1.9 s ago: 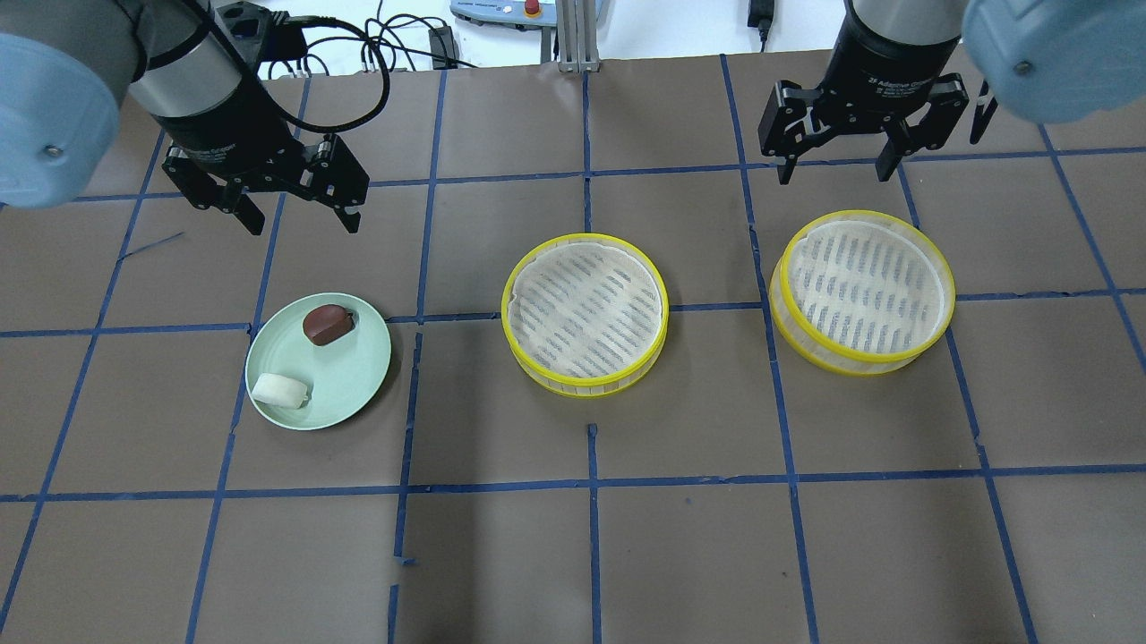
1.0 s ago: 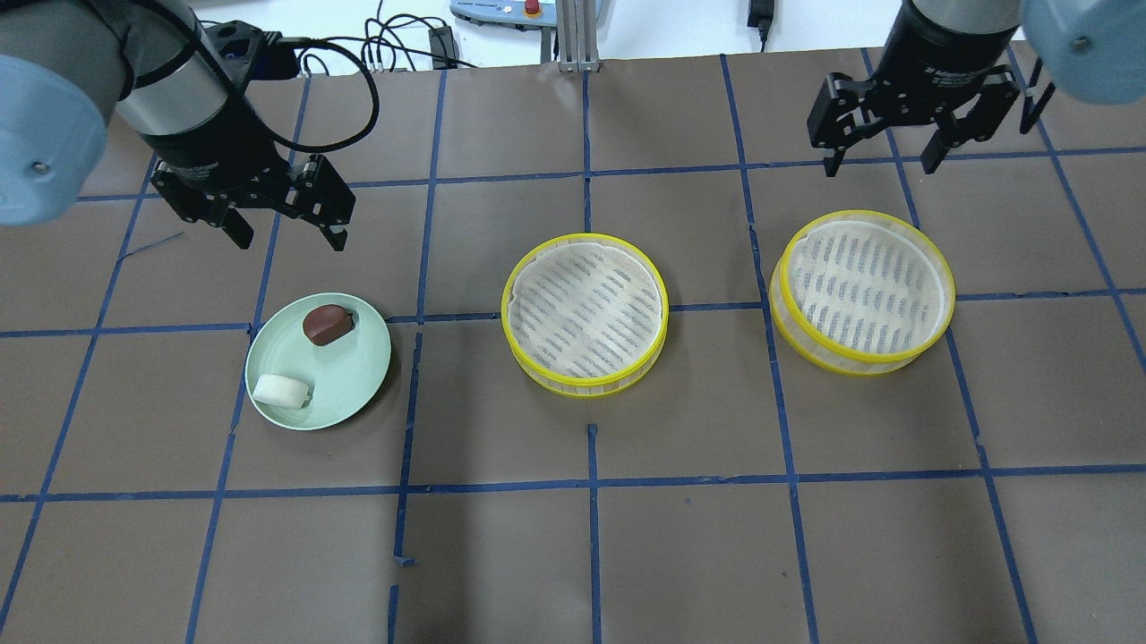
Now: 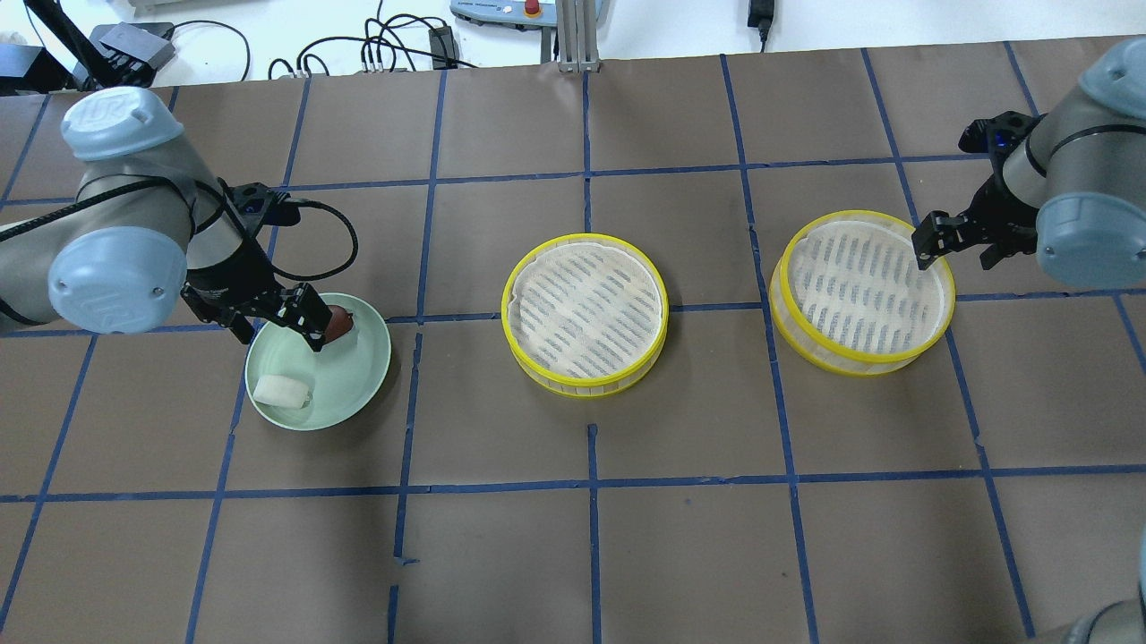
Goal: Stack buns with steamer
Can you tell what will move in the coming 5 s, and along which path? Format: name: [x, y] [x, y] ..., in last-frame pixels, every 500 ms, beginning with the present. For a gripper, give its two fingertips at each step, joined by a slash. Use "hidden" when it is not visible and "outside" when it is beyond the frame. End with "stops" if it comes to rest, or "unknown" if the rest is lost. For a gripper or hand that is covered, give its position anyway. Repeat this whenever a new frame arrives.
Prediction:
white bun: [279, 390] [279, 390] [280, 390] [286, 395] [290, 392] [290, 392] [290, 392] [290, 389] [284, 355] [322, 314] [486, 286]
yellow-rimmed steamer tier: [861, 292] [861, 292] [861, 281] [874, 260] [854, 245] [829, 244] stops
robot's left gripper: [256, 344]/[321, 351] [260, 360]/[321, 368] [266, 376]/[318, 383] [283, 376]/[289, 377] [270, 346]/[270, 346] [260, 368]/[299, 373] [263, 385]/[315, 392] [282, 391]/[304, 394] [280, 337]/[285, 337] [353, 296]/[358, 296] [510, 276]/[515, 275]
robot's right gripper: [922, 263]/[983, 263] [914, 278]/[949, 279] [935, 278]/[941, 278] [953, 251]/[959, 251] [938, 237]/[944, 237] [909, 238]/[916, 238] stops

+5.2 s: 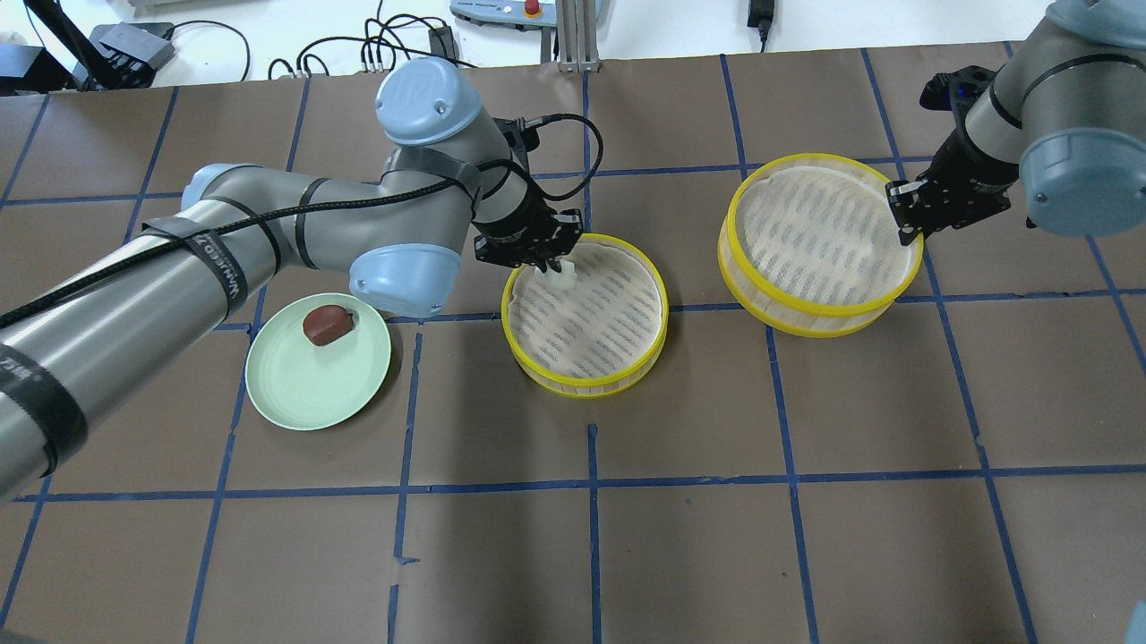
white bun: [557, 274] [552, 297] [562, 289] [575, 278] hidden hidden hidden hidden hidden hidden hidden
brown bun: [328, 324] [328, 324] [328, 324] [328, 324] [328, 324] [328, 324] [323, 321] [312, 312] [334, 283] [394, 247] [474, 241]
yellow-rimmed steamer tier: [820, 245] [810, 242] [753, 243] [691, 245] [639, 258] [598, 271] [584, 281] stops
robot's left gripper: [552, 274]/[558, 272] [550, 289]/[590, 278] [528, 283]/[593, 267] [392, 268]/[455, 269] [296, 311]/[353, 318] [291, 323]/[343, 330] [310, 328]/[333, 330] [311, 316]/[317, 316] [310, 293]/[317, 293] [389, 245]/[395, 245] [482, 230]/[488, 229]
robot's right gripper: [903, 240]/[910, 240] [896, 238]/[903, 238] [844, 236]/[850, 236] [772, 247]/[779, 247] [703, 265]/[710, 265] [675, 279]/[681, 280] [667, 286]/[674, 287] [664, 293]/[671, 293] [656, 295]/[684, 297] [665, 249]/[741, 258] [742, 205]/[840, 212]

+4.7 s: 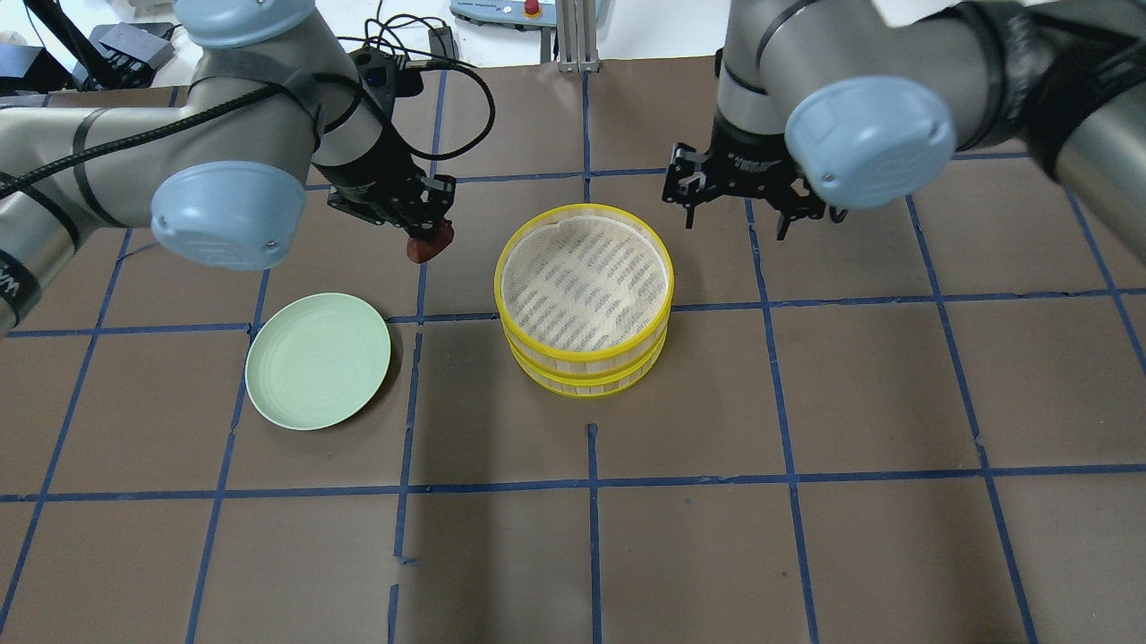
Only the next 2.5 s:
brown bun: [430, 240] [496, 242] [535, 270] [550, 298] stops
robot's left gripper: [425, 239]/[431, 239] [506, 233]/[512, 232] [509, 253]/[558, 240] [495, 253]/[567, 233] [410, 222]/[484, 220] [275, 226]/[357, 233]
robot's right gripper: [692, 225]/[775, 235] [753, 206]/[854, 207] [751, 180]/[850, 172] stops

